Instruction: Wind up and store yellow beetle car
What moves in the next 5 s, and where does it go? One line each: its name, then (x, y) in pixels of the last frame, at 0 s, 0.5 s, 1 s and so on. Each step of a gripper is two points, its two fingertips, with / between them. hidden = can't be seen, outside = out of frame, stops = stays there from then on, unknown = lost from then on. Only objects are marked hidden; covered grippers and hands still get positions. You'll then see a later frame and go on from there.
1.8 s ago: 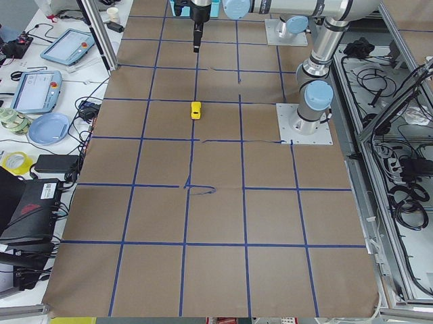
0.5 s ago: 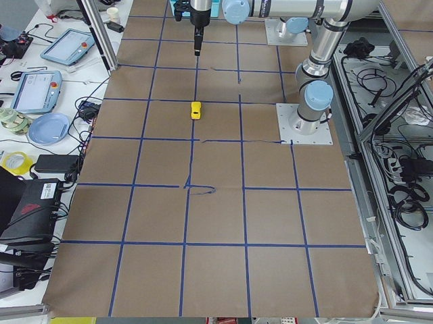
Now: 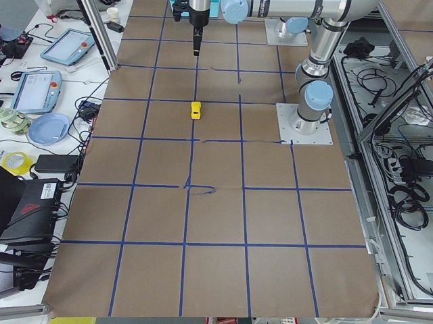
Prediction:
robot's left gripper: (196, 56)/(198, 43) (198, 56)/(199, 43) (197, 56)/(199, 43) (196, 57)/(198, 43) (197, 57)/(199, 43) (197, 57)/(200, 44) (194, 61)/(206, 50) (195, 77)/(212, 72) (190, 90)/(207, 90) (188, 99)/(204, 102) (187, 103)/(204, 104)

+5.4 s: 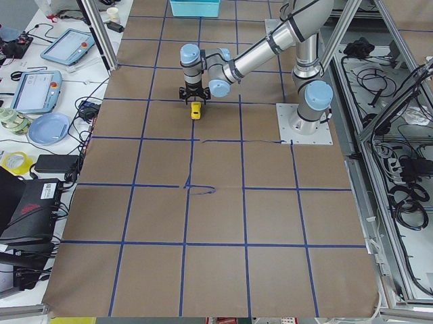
yellow beetle toy car: (196, 110) (196, 110) (196, 110) (196, 110) (196, 111) (196, 115) (195, 123) (194, 131) (194, 132) (194, 129) hidden
robot's left gripper: (188, 104)/(205, 104) (188, 108)/(204, 108) (189, 111)/(203, 110) (192, 111)/(204, 110) (192, 111)/(203, 111) (193, 116)/(201, 116) (191, 123)/(200, 123) (191, 131)/(199, 131) (191, 136)/(199, 136) (187, 135)/(203, 134) (186, 134)/(203, 133)

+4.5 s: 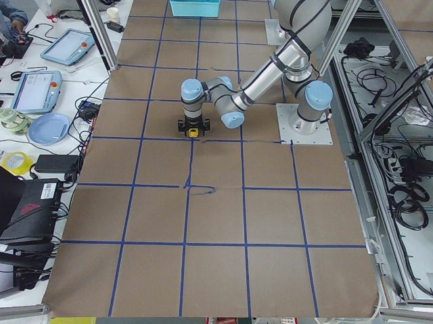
yellow beetle toy car: (194, 129) hidden hidden hidden hidden (196, 22) (196, 22) (196, 22) hidden hidden hidden
robot's left gripper: (187, 135)/(203, 134) (186, 133)/(203, 133) (187, 113)/(203, 109) (189, 79)/(204, 71) (199, 58)/(208, 46) (210, 47)/(212, 34) (204, 45)/(207, 32) (202, 48)/(205, 35) (199, 48)/(204, 36) (197, 51)/(200, 38) (190, 48)/(194, 36)
robot's right gripper: (208, 1)/outside (207, 2)/outside (205, 3)/outside (203, 3)/outside (202, 2)/outside (199, 1)/outside (198, 7)/(187, 1) (201, 18)/(189, 14) (202, 22)/(190, 18) (202, 23)/(193, 21) (201, 24)/(195, 22)

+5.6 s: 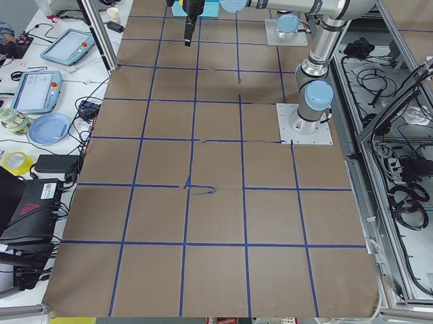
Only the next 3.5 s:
robot's right gripper: (189, 2)/outside outside outside (202, 1)/(196, 1) outside outside outside outside

